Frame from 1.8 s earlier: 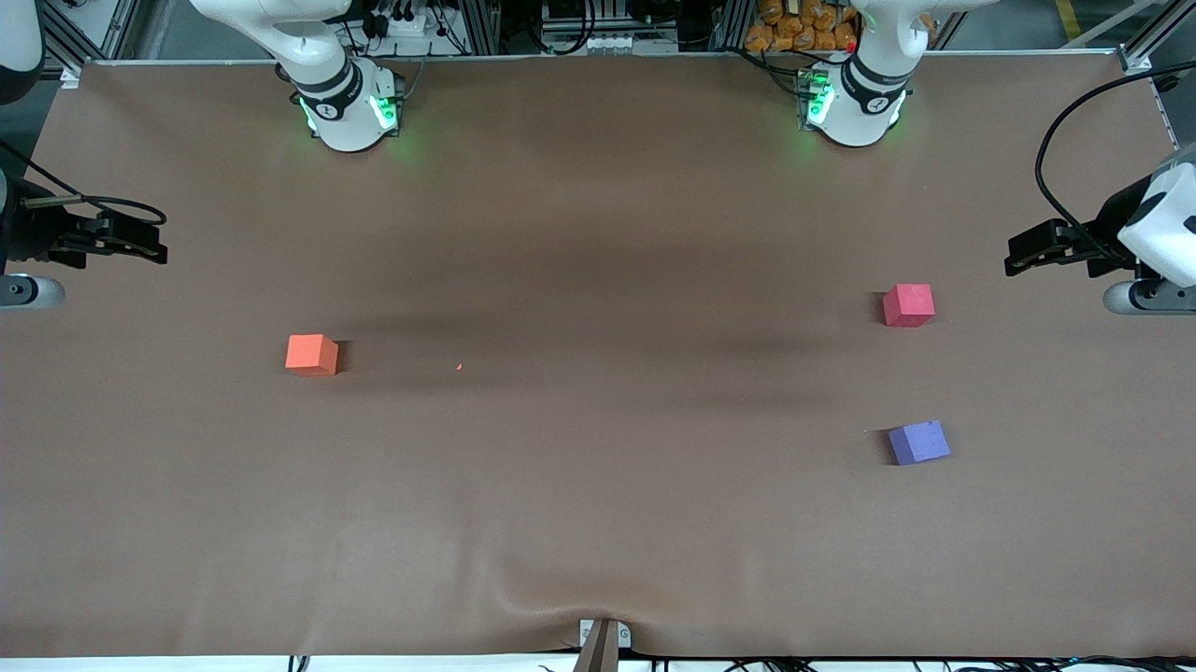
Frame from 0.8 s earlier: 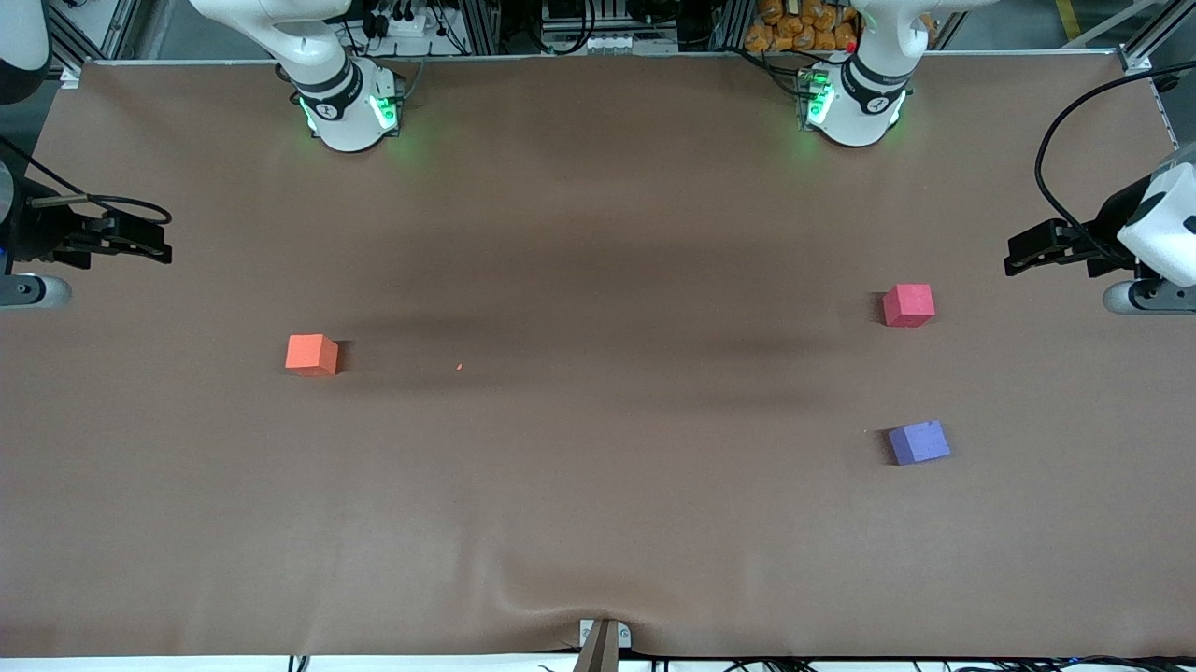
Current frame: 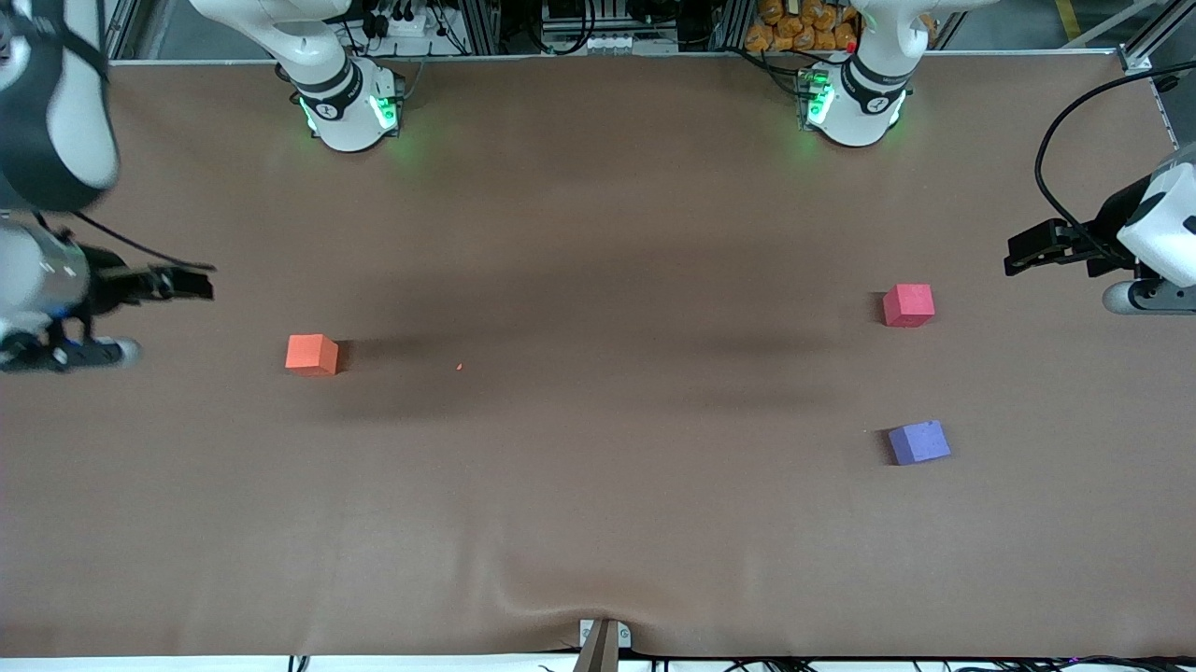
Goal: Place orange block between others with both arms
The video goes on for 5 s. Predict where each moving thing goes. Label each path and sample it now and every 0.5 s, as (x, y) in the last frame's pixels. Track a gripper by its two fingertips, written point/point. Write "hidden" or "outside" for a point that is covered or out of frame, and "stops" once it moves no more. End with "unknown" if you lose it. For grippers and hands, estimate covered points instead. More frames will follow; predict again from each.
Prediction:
orange block: (310, 355) (310, 355) (310, 355) (313, 357) (317, 360) (321, 363) (358, 380) (474, 362) (567, 341) (599, 334) (613, 332)
robot's right gripper: (138, 294)/(205, 289) (210, 355)/(267, 351) (264, 384)/(315, 379) (271, 370)/(320, 366) (278, 363)/(326, 358) (297, 355)/(326, 352) (340, 381)/(366, 379) (467, 381)/(492, 373) (551, 343)/(576, 335) (588, 325)/(616, 319) (570, 337)/(615, 330)

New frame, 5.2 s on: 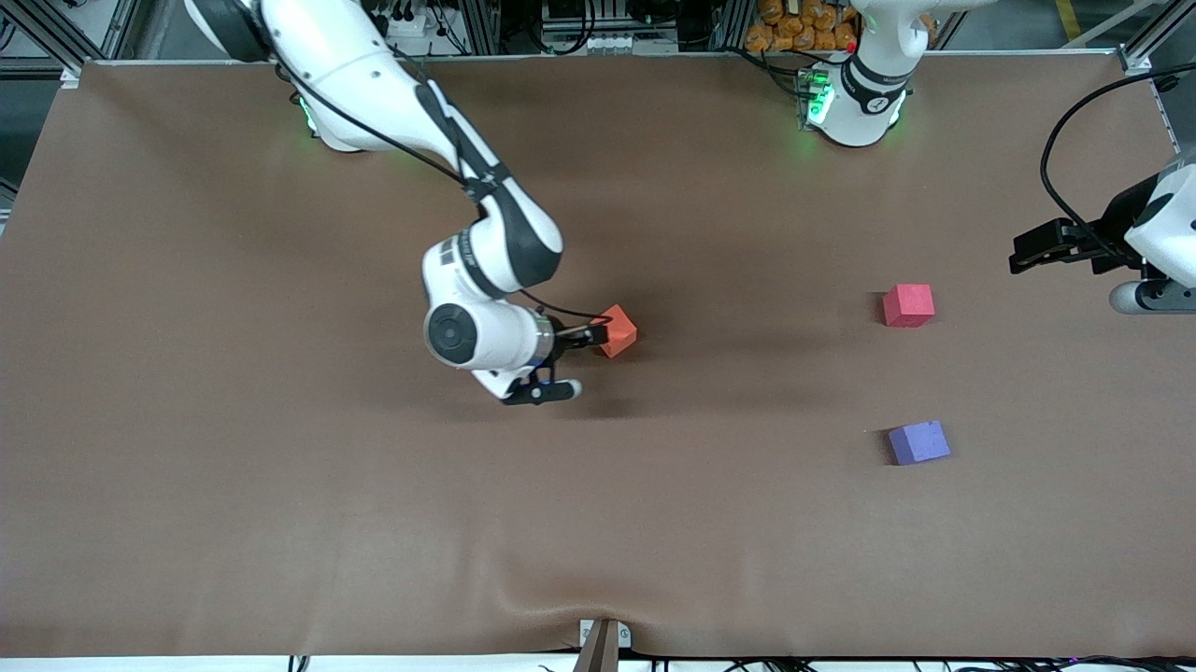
robot's left gripper: (1014, 267)/(1090, 267) (1014, 267)/(1089, 267) (1012, 267)/(1088, 267) (959, 246)/(1035, 253) (943, 255)/(1016, 264) (870, 242)/(940, 261) (829, 264)/(892, 285) (750, 273)/(807, 296) (707, 284)/(759, 305) (627, 280)/(674, 309) (589, 289)/(623, 330)
robot's right gripper: (554, 344)/(600, 337) (389, 344)/(446, 338) (214, 313)/(278, 316) (91, 293)/(164, 293) (83, 291)/(157, 290) (97, 293)/(172, 289) (105, 293)/(180, 289) (108, 293)/(183, 288) (112, 294)/(187, 288) stops

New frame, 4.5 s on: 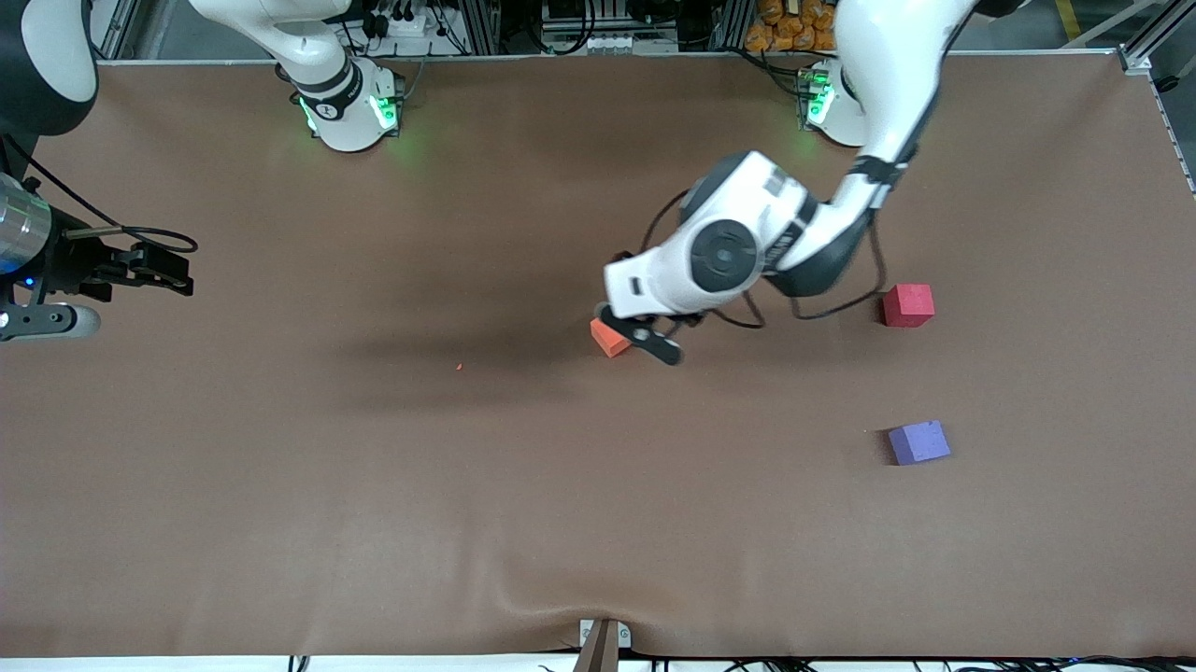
orange block: (613, 330) (613, 330) (613, 330) (613, 330) (613, 330) (613, 330) (613, 330) (622, 335) (691, 343) (763, 342) (864, 344)
robot's left gripper: (623, 279)/(670, 310) (587, 289)/(621, 329) (577, 285)/(604, 326) (589, 294)/(616, 334) (597, 307)/(624, 346) (597, 308)/(623, 347) (598, 311)/(622, 346) (604, 320)/(619, 342) (679, 327)/(701, 347) (741, 333)/(770, 347) (855, 342)/(887, 348)

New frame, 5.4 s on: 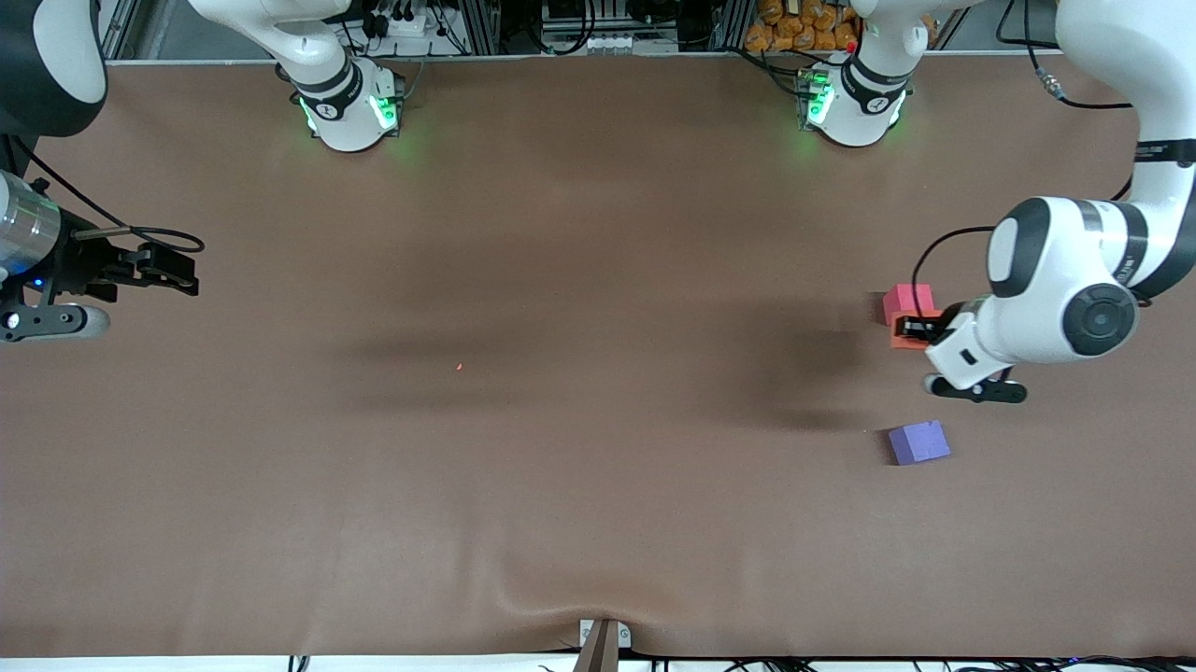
orange block: (916, 329) (960, 354) (936, 368) (930, 370) (924, 373) (918, 378) stops
robot's left gripper: (903, 332)/(934, 334) (952, 357)/(981, 358) (924, 369)/(951, 368) (917, 370)/(944, 368) (914, 376)/(942, 375) (906, 383)/(933, 383) (900, 385)/(940, 385) (899, 386)/(946, 386) (935, 372)/(990, 372) (943, 340)/(1006, 343) (948, 365)/(1011, 369)
robot's right gripper: (118, 294)/(193, 288) (121, 271)/(191, 266) stops

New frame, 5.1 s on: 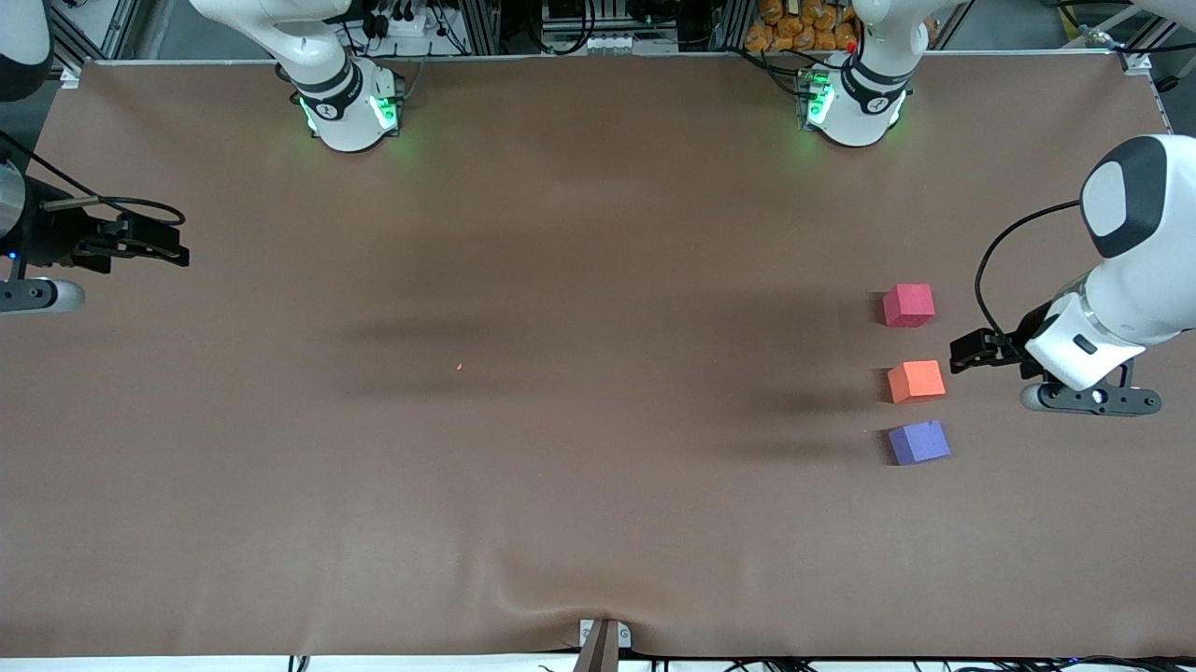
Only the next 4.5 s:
robot's left gripper: (956, 368)/(1020, 372) (966, 366)/(1034, 370) (992, 357)/(1066, 359) (983, 323)/(1062, 326) (1015, 253)/(1098, 253) (1026, 218)/(1112, 223) (1025, 218)/(1110, 223) (1012, 220)/(1097, 226) stops
robot's right gripper: (112, 265)/(184, 258) (104, 266)/(177, 261) (105, 266)/(178, 261) (85, 264)/(157, 262) (88, 264)/(160, 261) (93, 265)/(165, 261) (92, 265)/(165, 261) (92, 264)/(165, 261) (89, 258)/(162, 255) (79, 257)/(153, 254)

